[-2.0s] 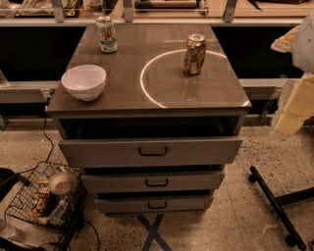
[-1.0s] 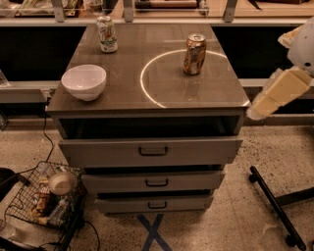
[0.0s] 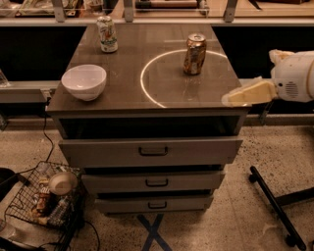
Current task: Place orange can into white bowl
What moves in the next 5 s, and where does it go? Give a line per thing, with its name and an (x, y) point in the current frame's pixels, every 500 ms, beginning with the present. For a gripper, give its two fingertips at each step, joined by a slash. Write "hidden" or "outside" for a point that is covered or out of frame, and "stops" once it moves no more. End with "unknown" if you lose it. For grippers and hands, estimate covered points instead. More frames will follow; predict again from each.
robot gripper: (224, 101)/(271, 53) (217, 87)/(270, 43) (216, 82)/(271, 40) (206, 78)/(257, 43) (189, 72)/(235, 41) (183, 68)/(225, 39) (176, 64)/(215, 37) (178, 58)/(207, 38) (181, 52)/(198, 38) (182, 49)/(192, 38) (180, 49)/(190, 39)

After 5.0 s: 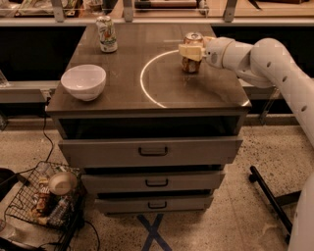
orange can: (192, 52) (186, 44) (174, 37) (159, 33) (143, 35) (124, 41) (107, 47) (94, 51) (86, 57) (78, 63) (75, 65)
robot gripper: (180, 49)/(190, 39) (173, 40)/(183, 30) (160, 33)/(170, 23) (144, 28)/(155, 18) (127, 29)/(138, 19) (107, 36)/(119, 25) (89, 42)/(103, 29) (75, 47)/(88, 33) (67, 55)/(80, 39) (59, 62)/(72, 45) (55, 64)/(68, 47)

